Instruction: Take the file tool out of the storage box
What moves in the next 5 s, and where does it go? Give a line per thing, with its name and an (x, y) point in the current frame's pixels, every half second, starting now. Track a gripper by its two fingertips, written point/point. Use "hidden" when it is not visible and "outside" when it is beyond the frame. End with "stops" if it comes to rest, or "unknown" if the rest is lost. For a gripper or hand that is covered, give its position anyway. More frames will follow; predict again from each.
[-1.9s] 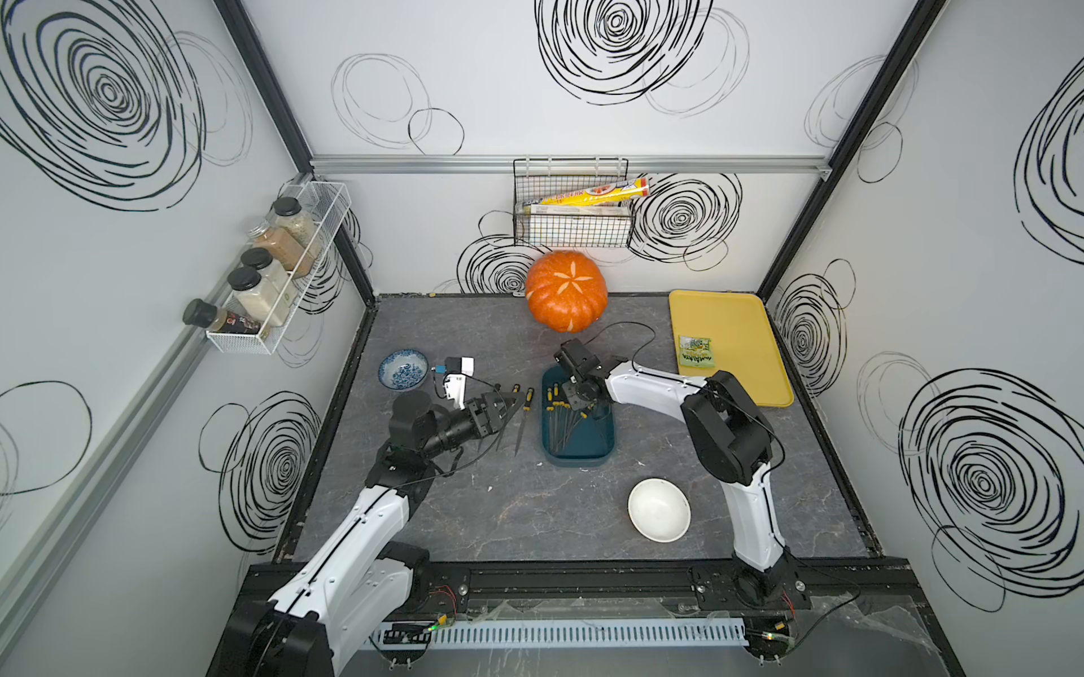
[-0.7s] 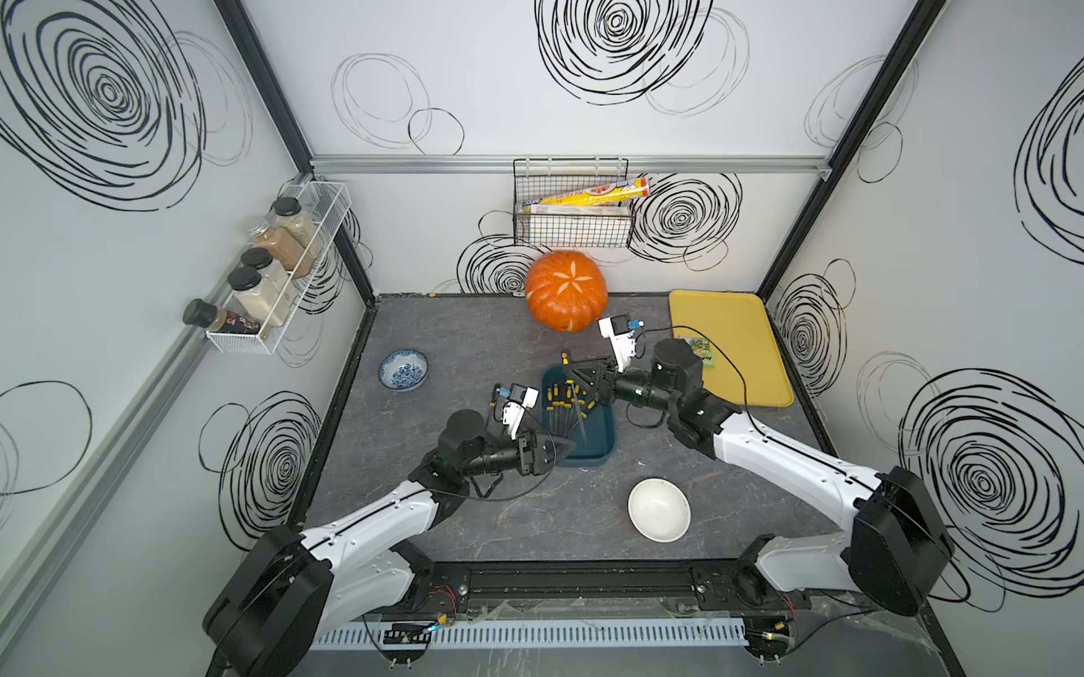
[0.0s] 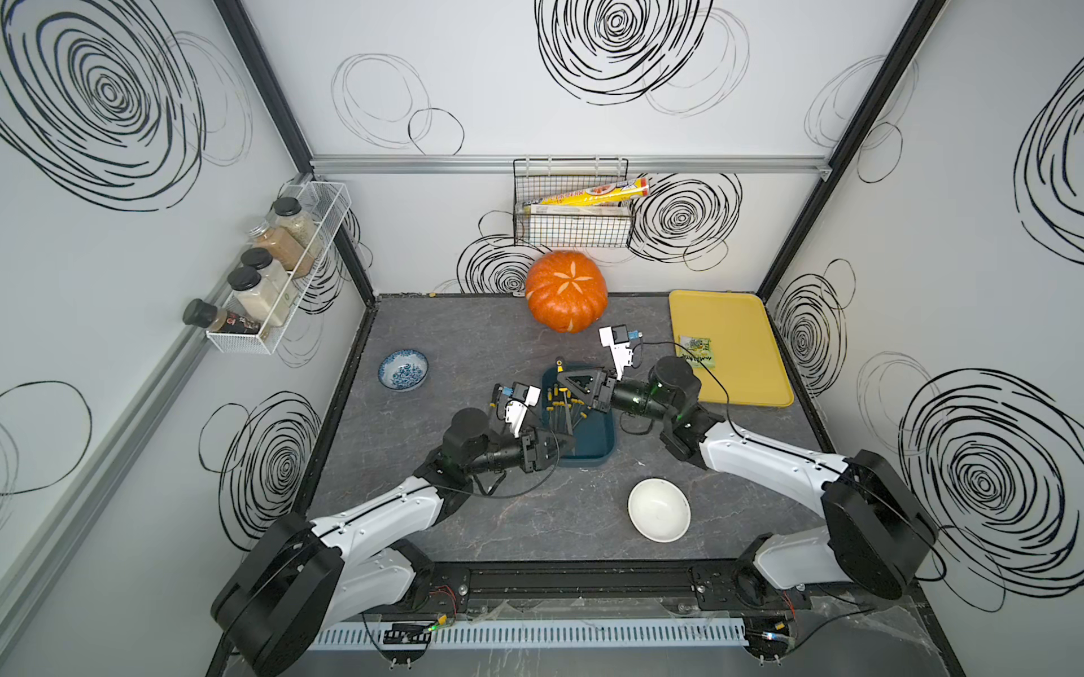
file with black and yellow handle: (566, 399) (561, 405) (541, 384) hidden hidden (464, 418) (464, 418) (464, 418) (464, 418) (464, 418) hidden
robot's left gripper: (568, 438)/(576, 442) (574, 441)/(575, 442) (568, 430)/(570, 430) (504, 418)/(507, 418) (462, 442)/(465, 442) (459, 438)/(462, 438) (458, 441)/(462, 442) (457, 441)/(463, 442) (457, 428)/(478, 432) (504, 400)/(529, 390) (517, 409)/(532, 403)
robot's right gripper: (557, 377)/(559, 376) (553, 380)/(555, 379) (563, 388)/(572, 383) (588, 384)/(609, 373) (590, 398)/(611, 386) (591, 400)/(612, 389) (591, 401)/(611, 390) (588, 405)/(608, 395) (586, 406)/(603, 400) (576, 390)/(591, 387) (570, 400)/(582, 397)

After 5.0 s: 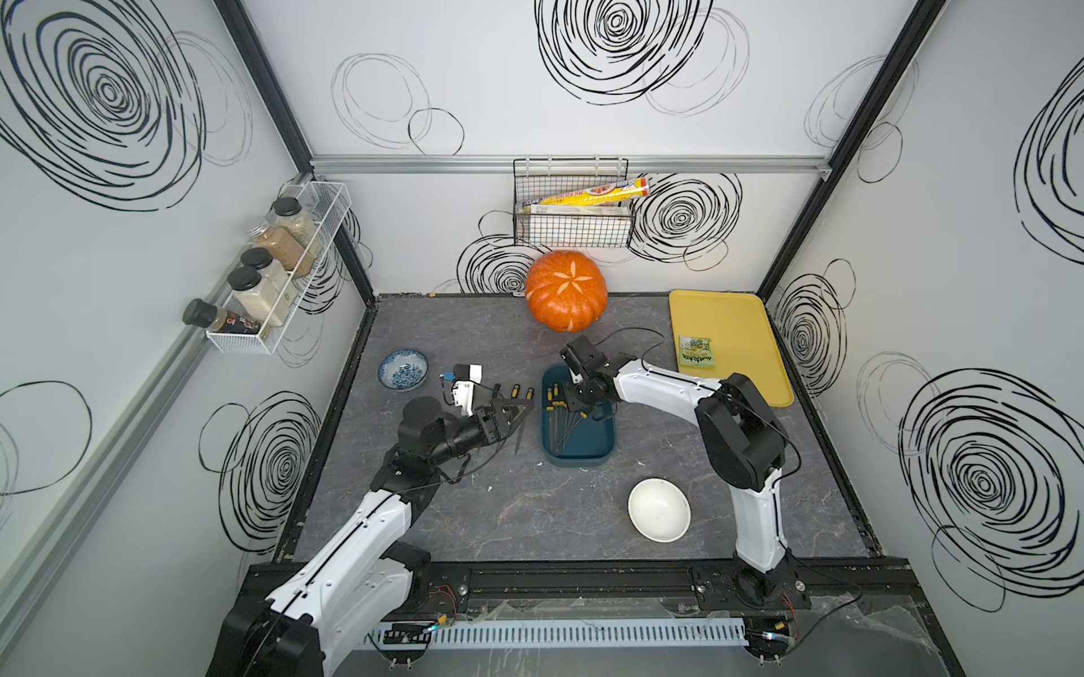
file with black and yellow handle: (567, 418) (567, 418) (567, 418) (567, 418) (567, 418) (567, 418) (567, 418) (567, 418) (567, 417) (570, 408) (576, 387)
robot's left gripper: (517, 409)/(532, 403) (519, 418)/(534, 412) (523, 420)/(537, 415) (524, 421)/(539, 417) stops

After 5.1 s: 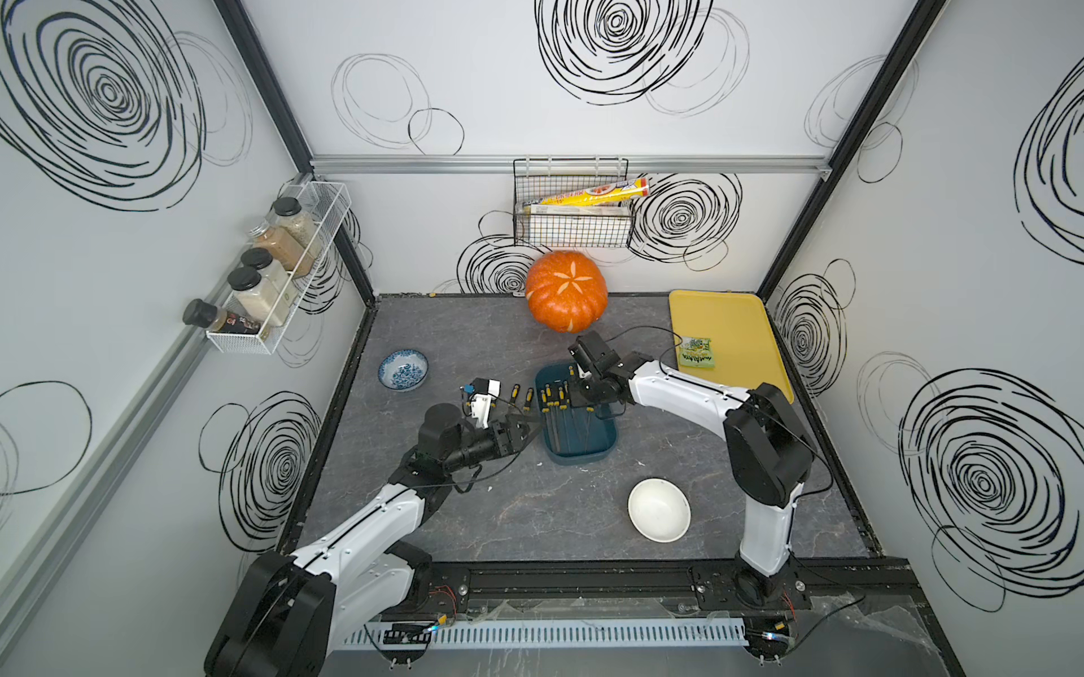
file with black and yellow handle: (578, 383) (578, 396) (565, 408) (564, 408) (563, 408) (534, 382) hidden hidden (449, 416) stops
robot's left gripper: (530, 428)/(546, 423) (549, 437)/(563, 441) (560, 432)/(572, 437) (569, 437)/(574, 439) (572, 439)/(573, 439) (541, 408)/(545, 408) (460, 420)/(464, 420) (437, 438)/(441, 438) stops
robot's right gripper: (577, 393)/(579, 393) (575, 382)/(576, 382) (560, 406)/(560, 405) (560, 406)/(560, 406) (559, 410)/(563, 409) (563, 393)/(587, 380) (585, 415)/(615, 398) stops

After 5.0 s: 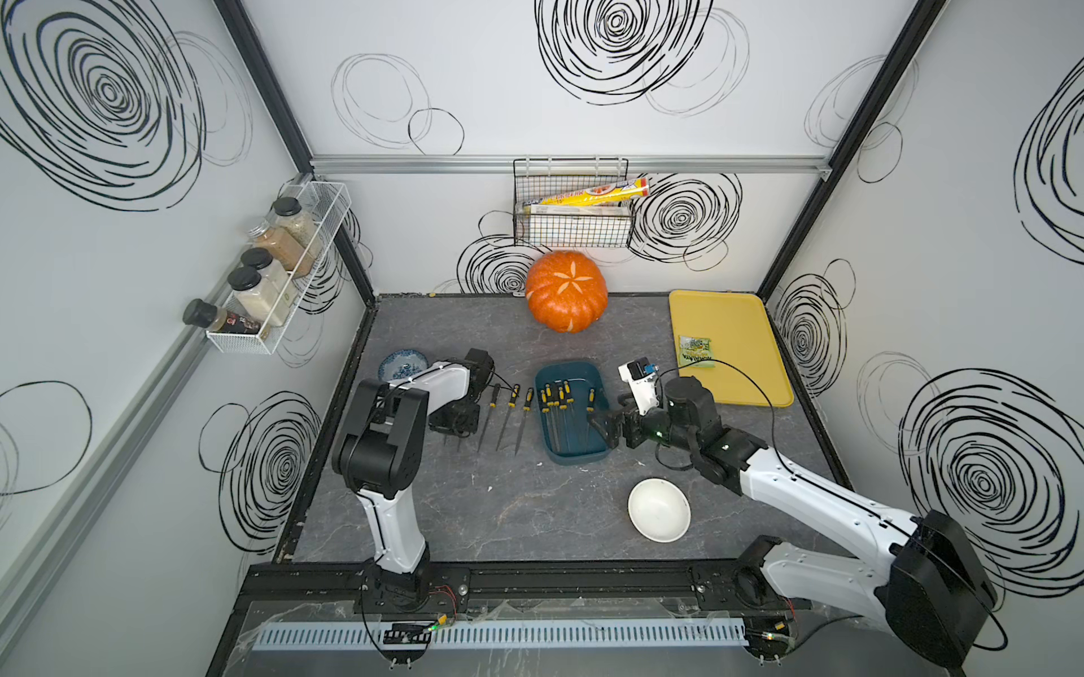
robot's left gripper: (445, 433)/(448, 433) (447, 433)/(452, 434) (447, 434)/(453, 434) (444, 424)/(462, 424) (496, 393)/(519, 382) (507, 395)/(522, 386) (510, 400)/(525, 391) (513, 403)/(528, 395) (514, 404)/(529, 395) (516, 406)/(531, 397) (522, 410)/(537, 403)
robot's right gripper: (588, 417)/(617, 400) (587, 418)/(617, 401) (587, 418)/(617, 401) (587, 416)/(616, 401) (562, 391)/(576, 386) (568, 391)/(579, 387) (566, 390)/(576, 386) (564, 390)/(578, 384) (565, 399)/(576, 395) (564, 395)/(569, 393) (564, 375)/(569, 373)

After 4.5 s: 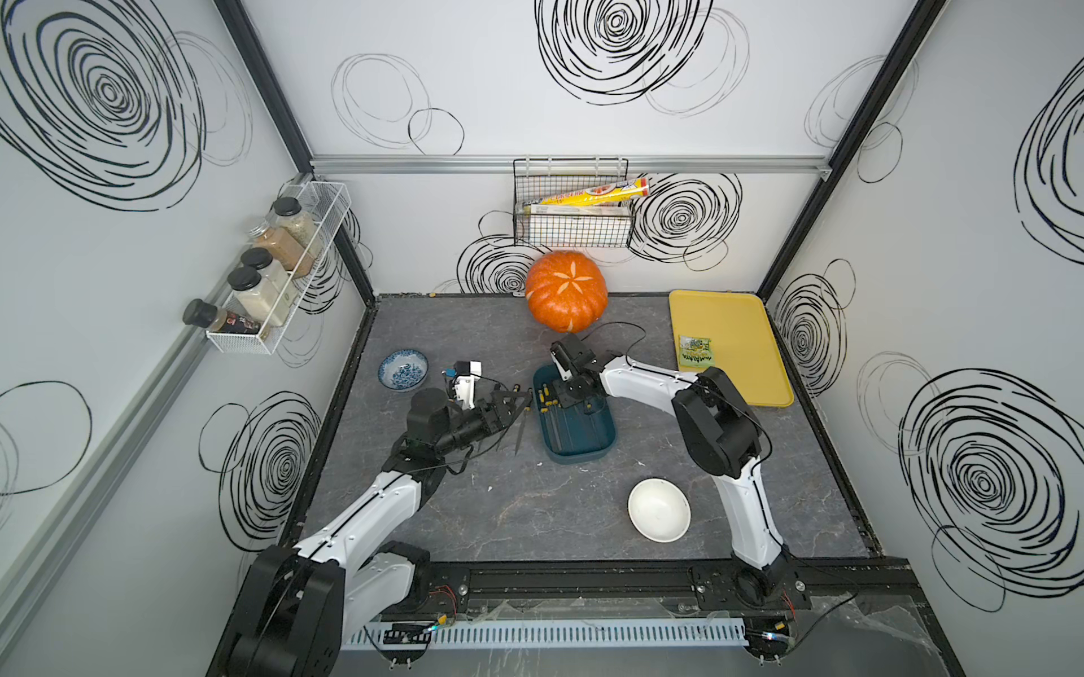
file with black and yellow handle: (562, 408) (568, 402) (575, 396) (570, 400) (567, 405) (561, 406) hidden (434, 416) (430, 416) hidden hidden
robot's left gripper: (515, 406)/(531, 397) (521, 409)/(536, 402) (551, 418)/(568, 418) (567, 422)/(580, 425) (577, 423)/(578, 424) (565, 423)/(567, 423) (497, 401)/(500, 401) (441, 429)/(444, 429) (427, 429)/(430, 429) stops
robot's right gripper: (564, 395)/(569, 393) (565, 378)/(569, 376) (566, 377)/(570, 375) (560, 382)/(563, 381) (563, 384)/(565, 383) (563, 385)/(579, 377) (587, 386)/(612, 374) (597, 392)/(622, 379) stops

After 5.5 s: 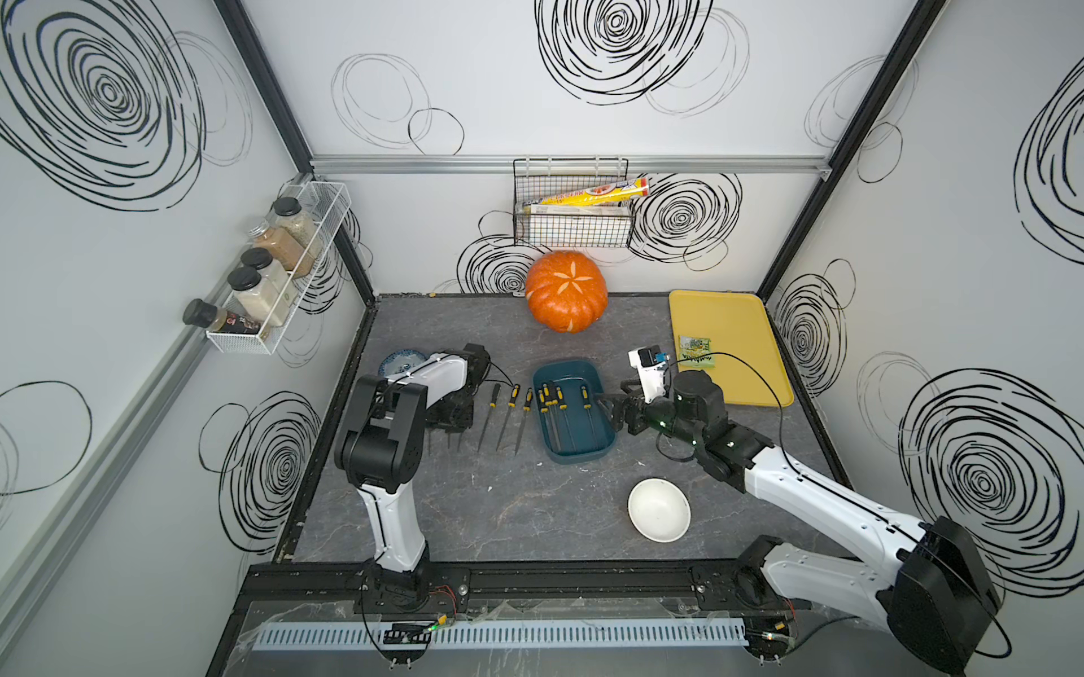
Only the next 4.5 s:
file with black and yellow handle: (589, 418) (589, 418) (589, 418) (584, 413) (582, 406) (581, 399) stops
robot's left gripper: (430, 429)/(447, 431) (512, 367)/(537, 362) (567, 402)/(585, 401) (579, 395)/(594, 395) (579, 399)/(592, 399) (580, 399)/(587, 399) (589, 345)/(595, 345) (590, 366)/(595, 366) stops
robot's right gripper: (594, 397)/(620, 385) (610, 402)/(637, 394) (630, 409)/(656, 402) (630, 412)/(656, 406) (628, 412)/(655, 405) (630, 411)/(657, 404) (611, 420)/(633, 405) (592, 420)/(606, 408) (580, 411)/(582, 409) (581, 410)/(582, 410)

